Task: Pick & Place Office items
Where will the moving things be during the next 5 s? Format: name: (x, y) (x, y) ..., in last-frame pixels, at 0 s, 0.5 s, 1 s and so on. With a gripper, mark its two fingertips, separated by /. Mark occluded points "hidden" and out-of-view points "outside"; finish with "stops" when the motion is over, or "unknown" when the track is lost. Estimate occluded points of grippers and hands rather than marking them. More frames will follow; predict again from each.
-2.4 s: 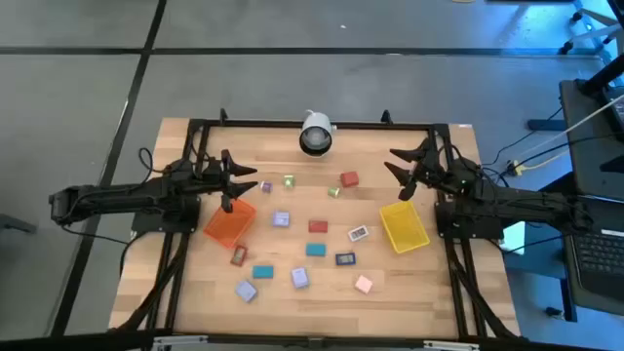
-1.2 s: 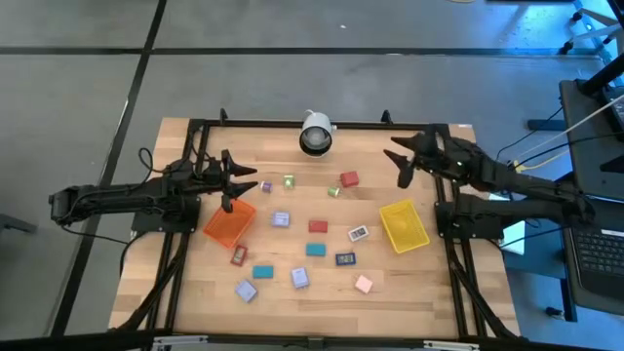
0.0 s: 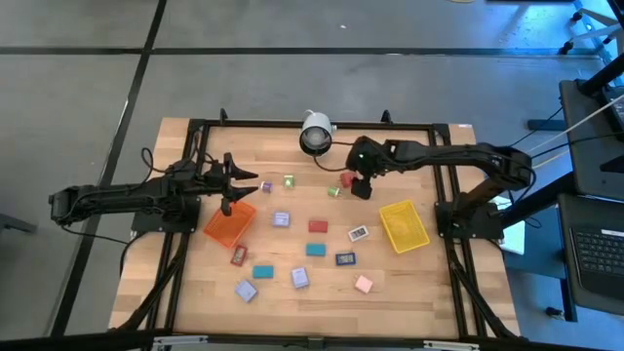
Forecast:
red box: (349, 179) (349, 179) (349, 179) (348, 180) (347, 181) (341, 172) (337, 149) (348, 139) (364, 150) (379, 156) (395, 175)
robot's right gripper: (351, 181)/(356, 164) (350, 183)/(353, 165) (350, 188)/(352, 170) (347, 189)/(350, 173) (346, 189)/(348, 179) (338, 180)/(340, 169) (329, 154)/(333, 143) (345, 142)/(350, 131) (359, 163)/(365, 153) (375, 163)/(382, 153) (391, 180)/(399, 171)

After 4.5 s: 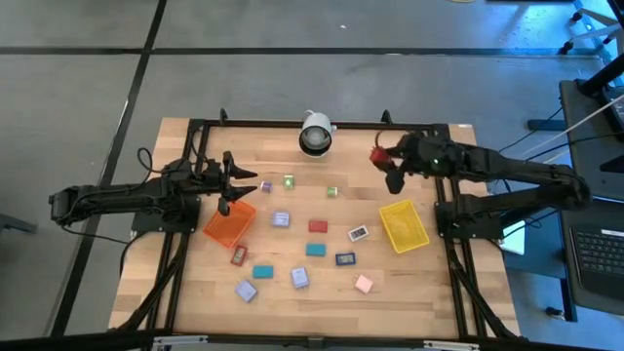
red box: (379, 156) (395, 175) (394, 203) (396, 211) (398, 219) hidden hidden hidden hidden hidden hidden
robot's right gripper: (375, 163)/(382, 153) (391, 180)/(399, 171) (389, 207)/(397, 199) (393, 219)/(401, 211) (395, 227)/(402, 219) (397, 232)/(404, 223) (394, 236)/(401, 227) (393, 239)/(401, 229) (392, 241)/(401, 229) (390, 235)/(400, 222) (390, 222)/(400, 210)

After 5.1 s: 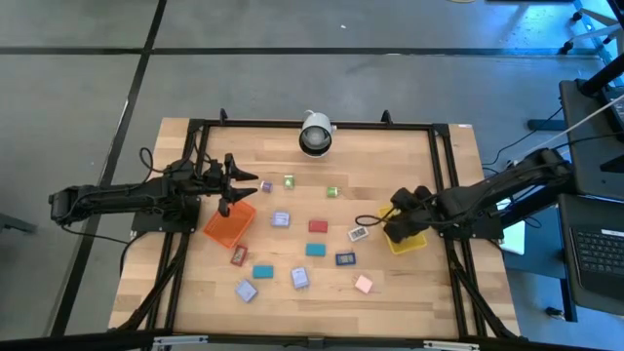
robot's left gripper: (259, 179)/(258, 189) (258, 175)/(257, 189) (259, 173)/(259, 186) (259, 172)/(259, 185) (270, 171)/(272, 184) (291, 188)/(292, 201) (303, 201)/(302, 216) (309, 210)/(308, 225) (313, 214)/(312, 228) (314, 220)/(313, 234) (315, 218)/(314, 232)
robot's right gripper: (387, 217)/(397, 206) (382, 181)/(395, 169) (375, 169)/(391, 159) (371, 172)/(386, 160) (372, 170)/(387, 159) (372, 171)/(387, 159) (372, 170)/(387, 159) (371, 171)/(386, 159) (370, 174)/(384, 162) stops

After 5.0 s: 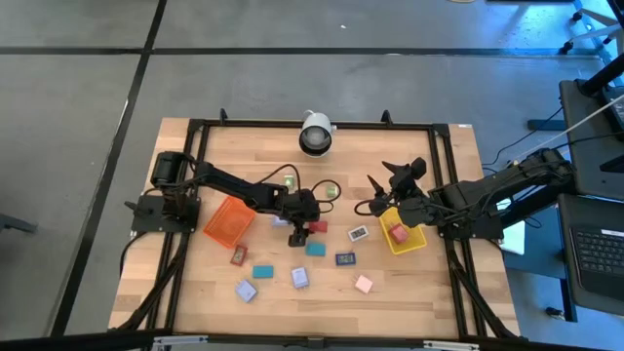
flat red eraser: (318, 226) (318, 226) (318, 226) (318, 226) (318, 226) (317, 225) (318, 214) (311, 198) (293, 191) (275, 182) (250, 188)
robot's left gripper: (315, 218)/(314, 232) (315, 216)/(314, 231) (313, 222)/(312, 235) (315, 222)/(314, 235) (315, 224)/(314, 233) (314, 222)/(313, 230) (315, 210)/(315, 219) (310, 194)/(310, 203) (289, 190)/(289, 199) (271, 178)/(272, 187) (243, 184)/(244, 192)

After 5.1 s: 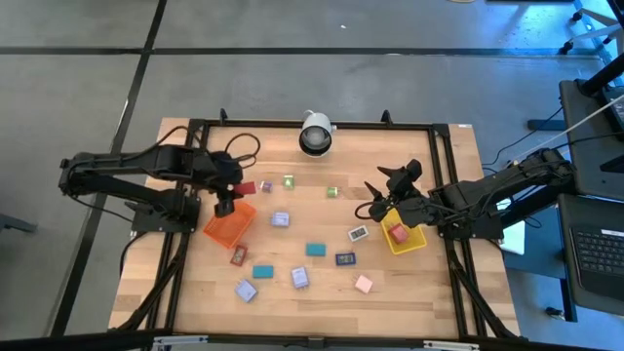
flat red eraser: (245, 189) (239, 199) (240, 207) (237, 213) (237, 215) hidden hidden hidden (236, 220) stops
robot's left gripper: (241, 187)/(242, 196) (236, 197)/(237, 205) (236, 206)/(238, 213) (232, 213)/(235, 220) (232, 214)/(236, 221) (231, 216)/(235, 223) (231, 216)/(236, 224) (230, 215)/(236, 225) (238, 203)/(243, 215) (257, 195)/(258, 209) (267, 201)/(267, 217)

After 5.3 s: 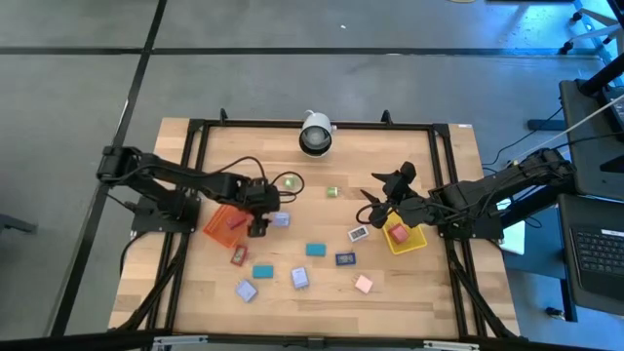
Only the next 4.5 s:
lavender box: (281, 219) (281, 219) (281, 220) (281, 222) (284, 223) (295, 225) (306, 217) (309, 210) stops
robot's left gripper: (271, 206)/(271, 222) (276, 211)/(276, 226) (278, 213)/(277, 228) (277, 216)/(276, 228) (280, 225)/(279, 236) (291, 233)/(287, 243) (307, 215)/(298, 220) stops
robot's right gripper: (362, 190)/(372, 175) (361, 192)/(371, 177) (361, 194)/(370, 178) (361, 193)/(370, 178) (360, 193)/(370, 177) (355, 198)/(362, 180) (349, 214)/(351, 194) (337, 211)/(337, 191) (325, 215)/(323, 194) (315, 221)/(312, 200)

